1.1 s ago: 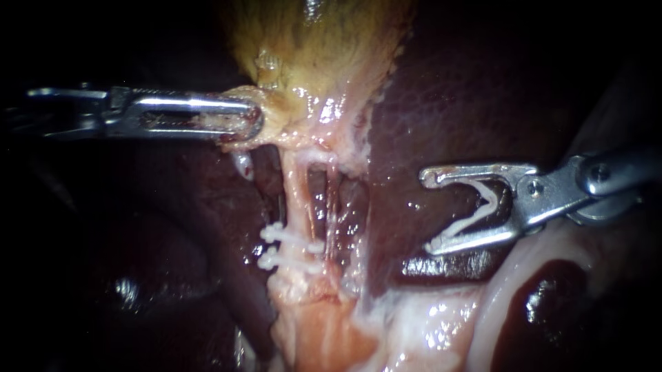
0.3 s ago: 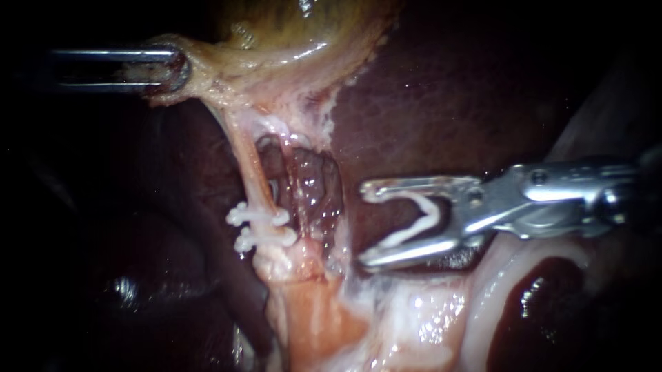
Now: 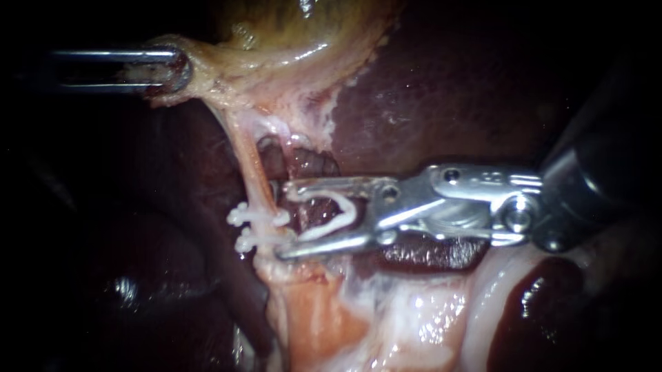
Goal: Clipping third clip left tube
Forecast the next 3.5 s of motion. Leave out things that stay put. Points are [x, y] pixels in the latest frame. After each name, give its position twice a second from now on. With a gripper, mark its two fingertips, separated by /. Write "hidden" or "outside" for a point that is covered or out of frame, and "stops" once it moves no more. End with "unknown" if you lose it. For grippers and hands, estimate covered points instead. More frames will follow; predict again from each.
white surgical clip: [322, 217] [303, 190] [268, 184] [241, 176] [236, 162] stops
right gripper: [283, 189]/[276, 255] [270, 164]/[260, 222] [241, 151]/[224, 210] [206, 151]/[193, 206] [200, 135]/[181, 191] [195, 136]/[176, 188] [194, 147]/[185, 180] [193, 156]/[191, 174]

